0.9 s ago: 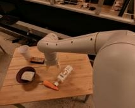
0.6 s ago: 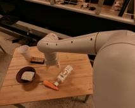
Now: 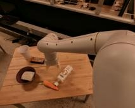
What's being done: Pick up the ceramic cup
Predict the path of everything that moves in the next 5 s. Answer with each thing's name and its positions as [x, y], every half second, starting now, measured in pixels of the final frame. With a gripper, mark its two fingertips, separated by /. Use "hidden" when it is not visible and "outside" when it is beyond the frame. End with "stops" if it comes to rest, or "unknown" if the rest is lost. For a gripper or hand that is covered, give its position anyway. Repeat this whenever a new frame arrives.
robot's right gripper: [47, 71]/[60, 69] [47, 71]/[60, 69] [47, 71]/[60, 69] [47, 71]/[60, 69] [47, 71]/[60, 69] [47, 71]/[60, 69] [47, 71]/[60, 69] [47, 71]/[60, 69] [38, 69]/[52, 66] [25, 67]/[38, 61] [16, 58]/[29, 53]

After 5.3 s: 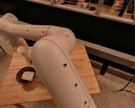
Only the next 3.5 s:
white cup: [26, 53] [26, 53] [26, 53] [26, 53] [25, 53] [25, 53] [25, 54] [23, 52]
robot's right gripper: [16, 53]/[29, 49] [17, 51]/[30, 47] [22, 50]/[33, 46] [24, 51]/[35, 48] [26, 52]/[34, 49] [29, 51]/[30, 51] [28, 50]/[29, 50] [26, 49]/[27, 48]

